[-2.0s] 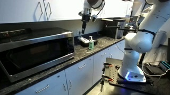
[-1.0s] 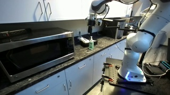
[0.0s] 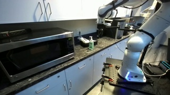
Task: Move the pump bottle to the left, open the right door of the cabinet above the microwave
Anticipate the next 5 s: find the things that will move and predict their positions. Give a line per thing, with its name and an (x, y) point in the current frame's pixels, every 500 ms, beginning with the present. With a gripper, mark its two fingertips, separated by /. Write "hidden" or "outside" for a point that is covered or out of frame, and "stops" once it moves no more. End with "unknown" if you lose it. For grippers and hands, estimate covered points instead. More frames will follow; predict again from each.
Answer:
green pump bottle: (91, 44) (91, 44) (91, 44) (91, 44) (91, 44) (91, 44) (91, 44) (91, 44) (91, 44) (89, 44) (86, 45)
gripper: (100, 38)/(98, 38) (100, 37)/(98, 38) (100, 37)/(97, 38) (100, 39)/(98, 40) (99, 39)/(96, 41) (99, 40)/(96, 42) (96, 42)/(93, 44) (94, 41)/(92, 44) (92, 43)/(91, 44) (91, 43)/(90, 44) (87, 43)/(86, 44)

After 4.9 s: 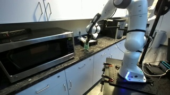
green pump bottle: (86, 45) (86, 45) (84, 46) (81, 46) (81, 46) stops
gripper: (88, 43)/(87, 44) (87, 44)/(86, 45) (87, 44)/(86, 46) (82, 45)/(81, 46) (82, 45)/(81, 46) (82, 45)/(80, 46) (82, 44)/(79, 47) (82, 41)/(79, 44) (83, 37)/(80, 40) (80, 34)/(78, 37) (78, 30)/(77, 33)

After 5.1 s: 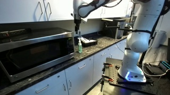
gripper: (78, 30)/(77, 33) (77, 28)/(75, 32) (73, 17)/(72, 22) (68, 12)/(66, 18) (61, 12)/(58, 19) (60, 13)/(57, 19) (60, 12)/(54, 17) (62, 11)/(54, 15) (62, 11)/(54, 15) (62, 11)/(55, 15) (60, 10)/(53, 14)

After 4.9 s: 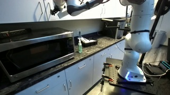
gripper: (61, 11)/(54, 15) (60, 8)/(53, 12) (59, 9)/(52, 11) (58, 9)/(51, 10) (56, 11)/(49, 11) (52, 11)/(49, 11) (50, 11)/(50, 11) (51, 11)/(50, 11) (52, 11)/(51, 11) (54, 11)/(53, 11) (57, 11)/(56, 11)

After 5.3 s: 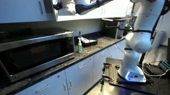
white cabinet door with metal handle: (68, 9) (71, 10) (74, 10) (77, 10) (79, 10) (79, 10) (78, 10) stops
gripper: (60, 11)/(58, 11) (64, 11)/(63, 11) (70, 11)/(69, 10) (77, 10)/(76, 10) (81, 10)/(80, 10) (82, 10)/(80, 10) (86, 11)/(79, 10) (87, 11)/(78, 11) (85, 13)/(76, 13) stops

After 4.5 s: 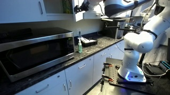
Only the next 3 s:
gripper: (85, 13)/(76, 13) (84, 14)/(75, 14) (83, 15)/(74, 16) (80, 24)/(71, 25) (82, 38)/(75, 39) (84, 48)/(78, 51) (83, 53)/(77, 58)

